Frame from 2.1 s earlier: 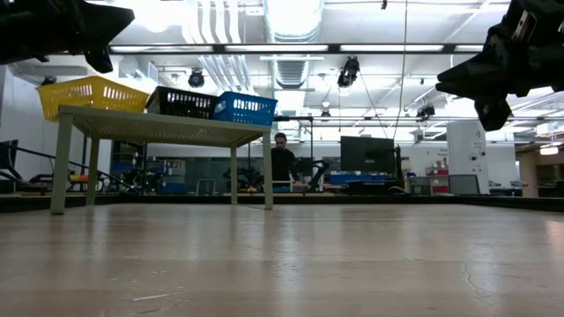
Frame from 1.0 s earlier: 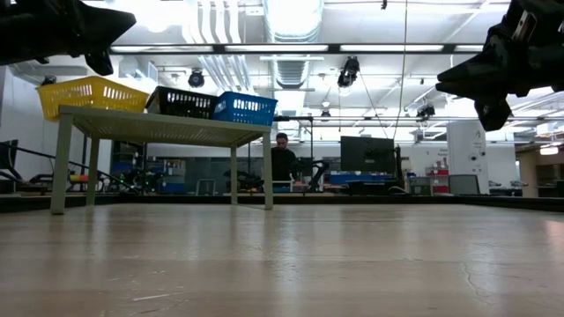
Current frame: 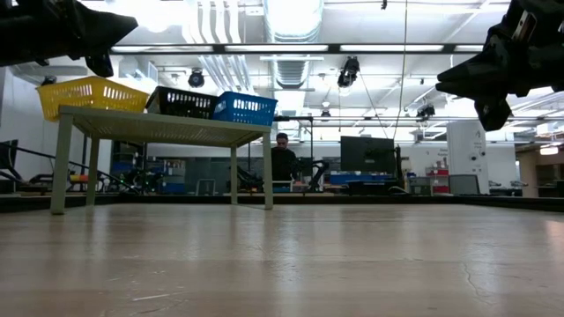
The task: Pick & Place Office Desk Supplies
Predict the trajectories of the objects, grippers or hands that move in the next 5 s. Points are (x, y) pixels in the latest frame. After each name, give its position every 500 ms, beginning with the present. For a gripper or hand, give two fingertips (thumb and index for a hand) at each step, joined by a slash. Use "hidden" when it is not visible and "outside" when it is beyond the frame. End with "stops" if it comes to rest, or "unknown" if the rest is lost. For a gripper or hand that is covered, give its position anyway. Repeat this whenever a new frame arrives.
robot's left gripper: (136, 21)/(136, 20) (134, 18)/(134, 18) (134, 22)/(133, 21) (134, 22)/(133, 21) (134, 22)/(133, 21) (134, 23)/(134, 23) (134, 23)/(134, 22) (134, 24)/(134, 23) (124, 6)/(123, 5) outside outside

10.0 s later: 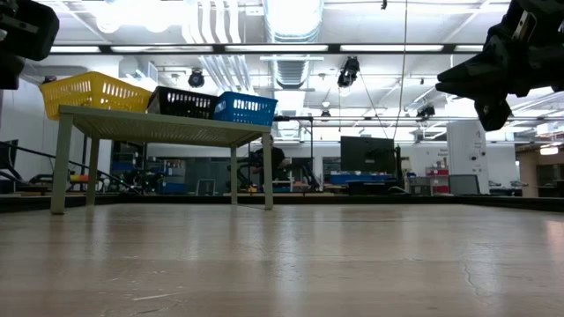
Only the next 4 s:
human hand: outside (341, 32)/(317, 0) (407, 56)/(351, 1) outside outside outside outside outside outside

